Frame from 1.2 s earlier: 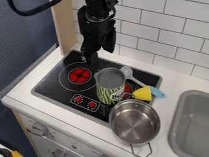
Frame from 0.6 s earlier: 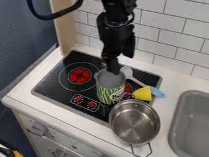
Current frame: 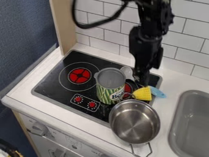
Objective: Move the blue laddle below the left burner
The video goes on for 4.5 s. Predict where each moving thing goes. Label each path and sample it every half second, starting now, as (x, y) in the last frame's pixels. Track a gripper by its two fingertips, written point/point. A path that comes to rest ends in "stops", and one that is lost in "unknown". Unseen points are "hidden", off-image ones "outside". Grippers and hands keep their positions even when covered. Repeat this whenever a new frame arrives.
gray ladle with blue handle: (142, 83) (142, 83) (141, 83) (140, 84) (137, 88) (145, 79) (138, 61) (113, 65) (87, 70) (62, 74)
yellow toy corn: (143, 94) (142, 94) (140, 93) (137, 93) (133, 93) stops
black robot gripper: (143, 86)/(156, 68) (147, 94)/(158, 79) (148, 100)/(158, 87) (149, 104)/(158, 94) (151, 104)/(154, 98) (158, 95)/(161, 89) (148, 75)/(152, 70) (120, 78)/(124, 73) (93, 82)/(97, 76) (66, 85)/(70, 79)

